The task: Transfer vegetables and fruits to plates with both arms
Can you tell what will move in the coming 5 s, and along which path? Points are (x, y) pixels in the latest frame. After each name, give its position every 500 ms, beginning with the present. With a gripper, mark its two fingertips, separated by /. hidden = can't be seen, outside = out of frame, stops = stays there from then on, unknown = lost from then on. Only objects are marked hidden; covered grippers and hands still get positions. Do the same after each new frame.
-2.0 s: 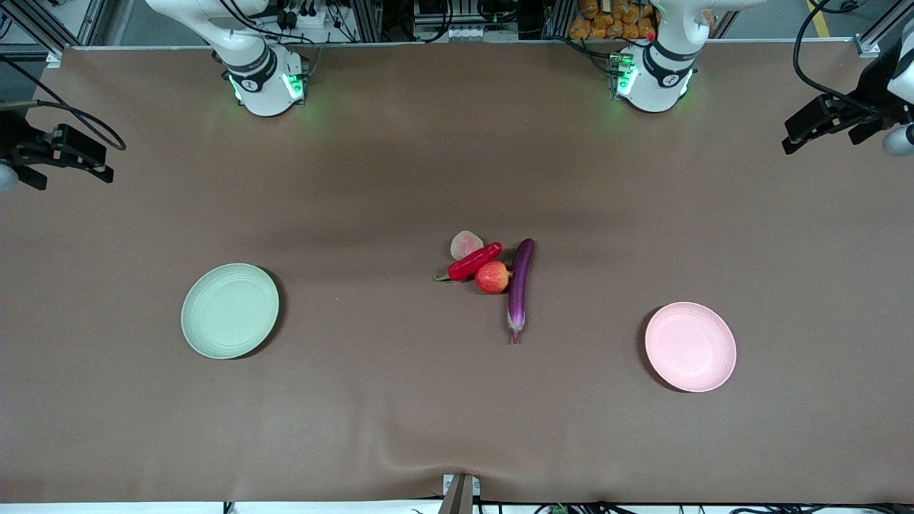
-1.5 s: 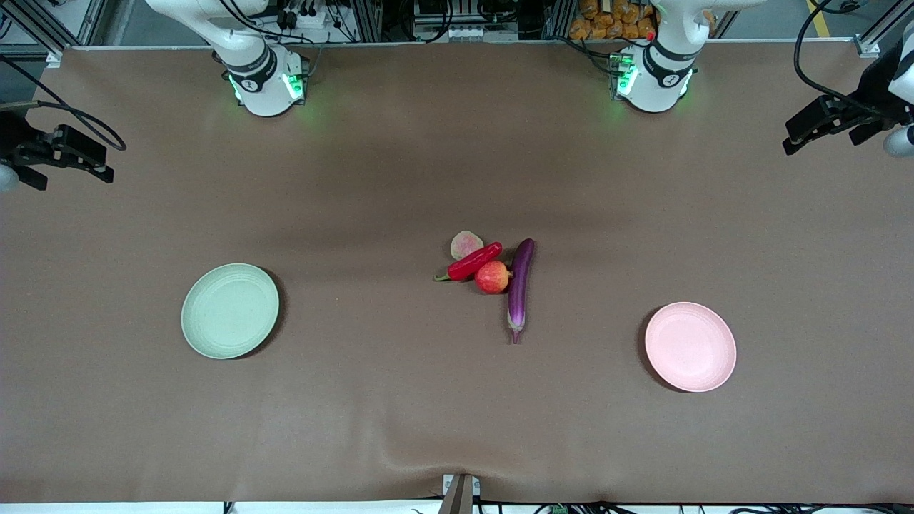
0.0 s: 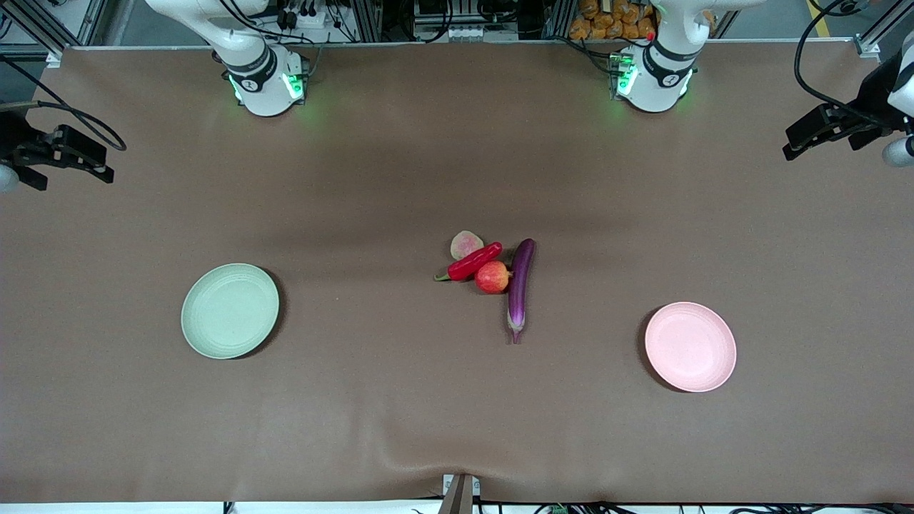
robot's left gripper: (788, 156)/(848, 145) (785, 155)/(845, 145) (783, 154)/(843, 145) (770, 159)/(830, 151) (695, 212)/(750, 210) (624, 267)/(672, 268) (589, 275)/(632, 277) (560, 259)/(601, 263) (550, 249)/(589, 254) (526, 243)/(562, 251) (515, 242)/(545, 250)

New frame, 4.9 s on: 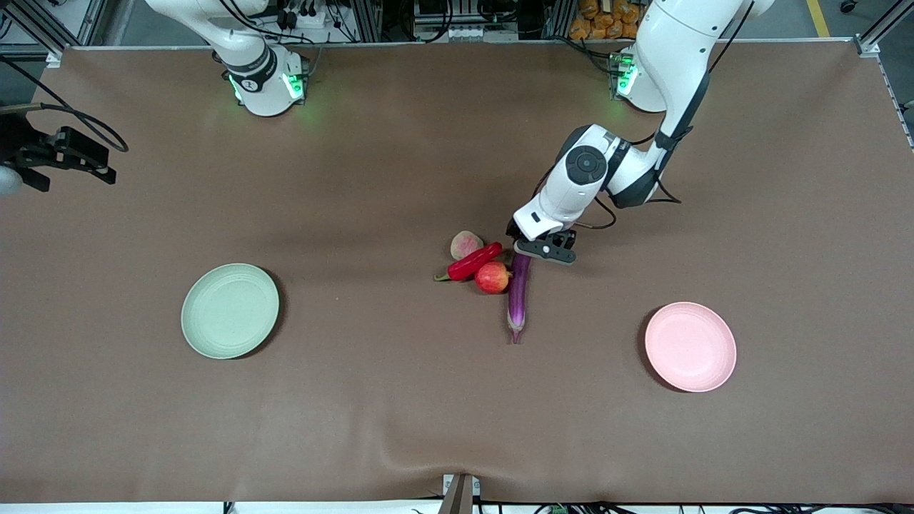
purple eggplant: (520, 287) (520, 287) (523, 296) (595, 326) (692, 346) (694, 339) (689, 335) (683, 331) stops
robot's left gripper: (515, 242)/(548, 250) (513, 247)/(537, 254) (518, 257)/(531, 261) (574, 283)/(589, 284) (673, 300)/(689, 299) (672, 293)/(686, 292) (669, 290)/(684, 289) (682, 292)/(722, 289) (740, 296)/(788, 292) (779, 281)/(835, 277) (780, 260)/(841, 257)
robot's right gripper: (52, 186)/(112, 179) (53, 186)/(114, 178) (53, 186)/(114, 178) (54, 186)/(115, 178) (62, 187)/(123, 178) (95, 201)/(154, 189) (146, 257)/(198, 245) (261, 286)/(307, 286) (359, 272)/(400, 281) (430, 244)/(469, 249) (444, 238)/(481, 242)

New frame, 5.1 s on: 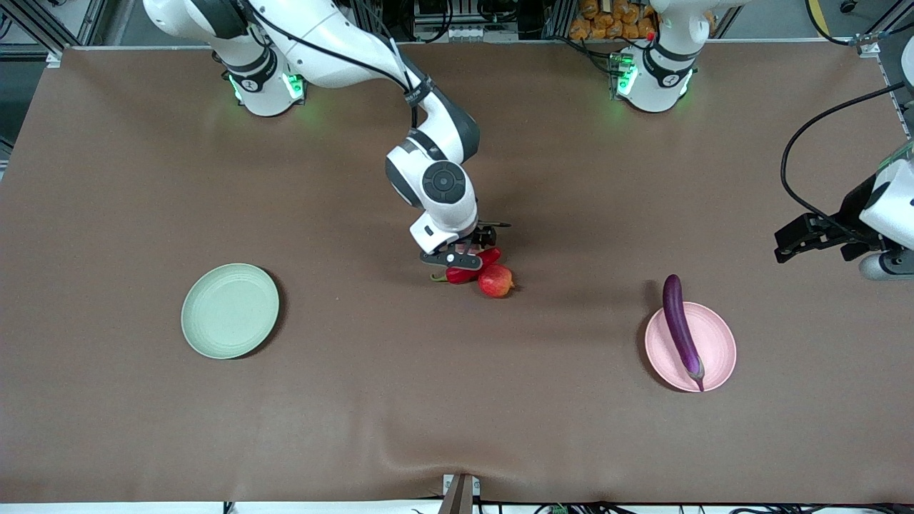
pale pink peach: (467, 246) (394, 264) (321, 282) (255, 299) (243, 300) (244, 300) (244, 300) hidden hidden hidden hidden
red chili pepper: (470, 266) (466, 268) (462, 271) (460, 273) (460, 273) (460, 273) (460, 273) (459, 272) (457, 269) (457, 266) (495, 263)
robot's left gripper: (781, 258)/(842, 256) (797, 219)/(862, 214) (799, 205)/(865, 201) (782, 205)/(846, 203) (608, 232)/(662, 245) (465, 256)/(508, 274) (448, 272)/(478, 297) (437, 261)/(463, 289) (440, 255)/(461, 283) (447, 265)/(456, 278) (472, 251)/(482, 262)
robot's right gripper: (445, 239)/(481, 243) (446, 246)/(476, 249) (362, 260)/(396, 266) (230, 301)/(263, 301) (223, 301)/(253, 300) (224, 312)/(262, 309) (236, 315)/(275, 311) (245, 314)/(283, 310) (269, 317)/(309, 316) (284, 318)/(322, 321) (272, 321)/(310, 326)

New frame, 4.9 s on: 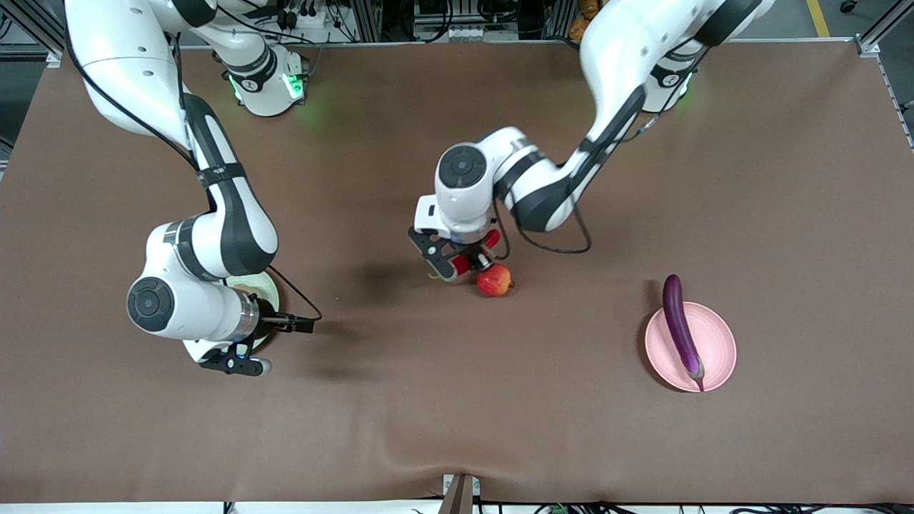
red chili pepper: (468, 257) (610, 291) (708, 328) (725, 347) (719, 349) (715, 346) stops
red pomegranate: (496, 280) (496, 280) (496, 280) (496, 280) (483, 286) (465, 296) (447, 305) (316, 312) (224, 314) (214, 313) (209, 316)
robot's left gripper: (463, 256)/(471, 267) (596, 296)/(613, 302) (725, 339)/(740, 338) (714, 359)/(725, 354) (724, 356)/(734, 350) (715, 357)/(737, 348) (750, 357)/(787, 352) (810, 302)/(859, 298) (820, 240)/(878, 238) (787, 206)/(850, 204) (790, 190)/(852, 187)
robot's right gripper: (271, 321)/(309, 326) (304, 316)/(341, 326) (399, 296)/(434, 312) (461, 288)/(494, 305) (475, 274)/(507, 289) (478, 271)/(509, 283) (449, 290)/(478, 305) (300, 314)/(332, 329) (188, 302)/(219, 314) stops

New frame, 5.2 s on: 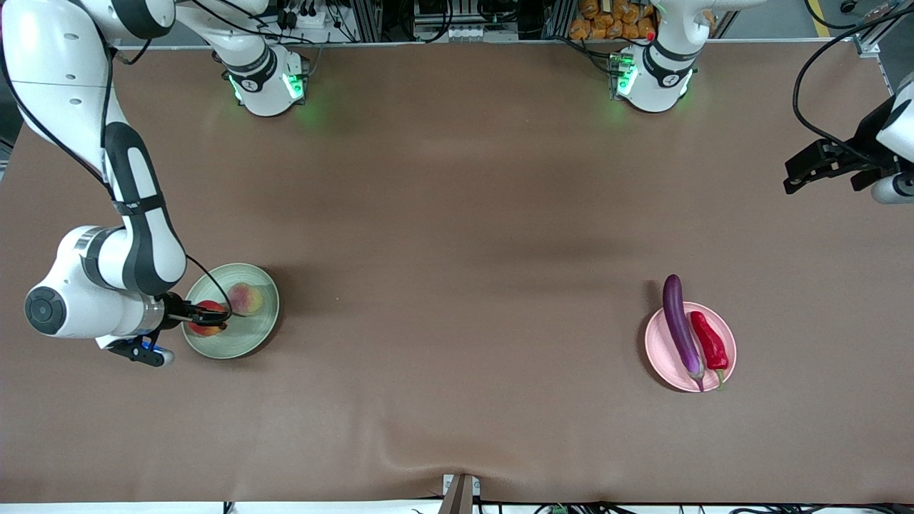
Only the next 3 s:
robot's left gripper: (789, 189)/(851, 186) (784, 185)/(846, 182) (790, 173)/(853, 169) (794, 170)/(857, 166) (795, 170)/(858, 167) (800, 163)/(864, 160) (790, 157)/(853, 157)
robot's right gripper: (189, 305)/(222, 316) (158, 319)/(198, 328) (95, 277)/(144, 282) (69, 211)/(122, 215) (67, 193)/(125, 192) (54, 196)/(116, 193) (54, 196)/(115, 193)

